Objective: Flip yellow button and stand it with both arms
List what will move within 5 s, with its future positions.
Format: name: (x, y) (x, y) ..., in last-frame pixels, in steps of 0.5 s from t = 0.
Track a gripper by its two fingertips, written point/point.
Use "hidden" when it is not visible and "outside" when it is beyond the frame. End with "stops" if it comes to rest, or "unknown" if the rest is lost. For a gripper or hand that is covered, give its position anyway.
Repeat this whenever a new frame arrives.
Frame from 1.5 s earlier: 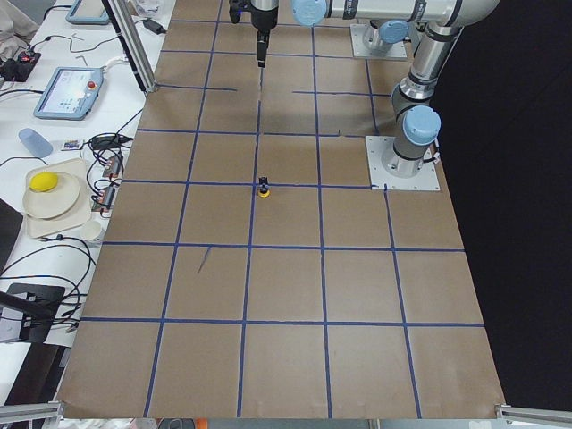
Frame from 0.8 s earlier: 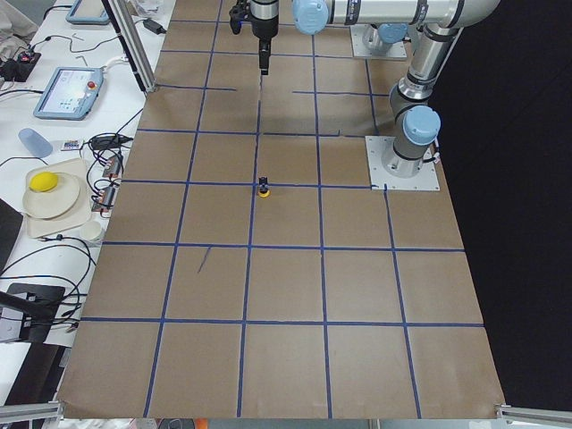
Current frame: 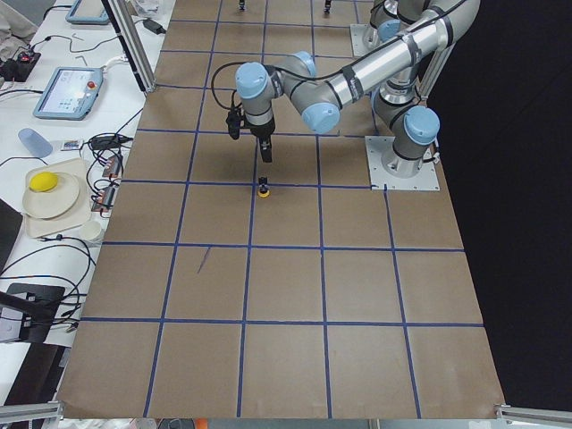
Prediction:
yellow push button with black body: (264, 188) (264, 188) (264, 188) hidden hidden hidden (260, 29) hidden hidden hidden hidden
robot's left gripper: (270, 164)/(268, 142) (265, 191)/(265, 170) (266, 192)/(266, 178) (260, 174)/(261, 164) (260, 119)/(260, 109) (263, 79)/(263, 69) (263, 37)/(264, 28) (272, 9)/outside outside outside outside

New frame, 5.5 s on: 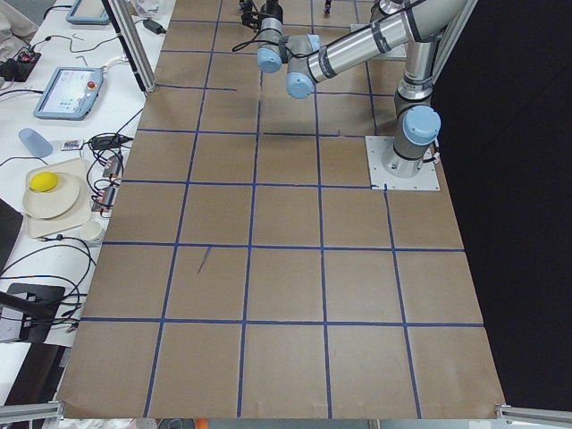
robot's left gripper: outside outside outside (265, 11)/outside (263, 42)/(261, 16) (265, 66)/(264, 47) (264, 63)/(265, 46) (267, 66)/(269, 48) (264, 71)/(265, 52) stops
robot's right gripper: outside outside outside outside outside outside outside outside outside outside (290, 1)/outside

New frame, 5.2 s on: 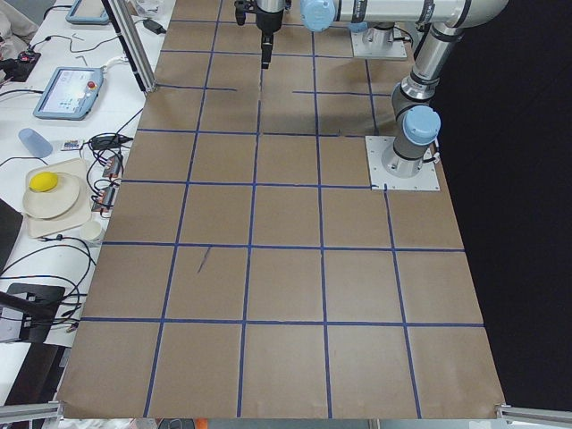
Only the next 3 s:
robot's right gripper: (290, 2)/(283, 1) (294, 1)/outside outside outside outside outside outside

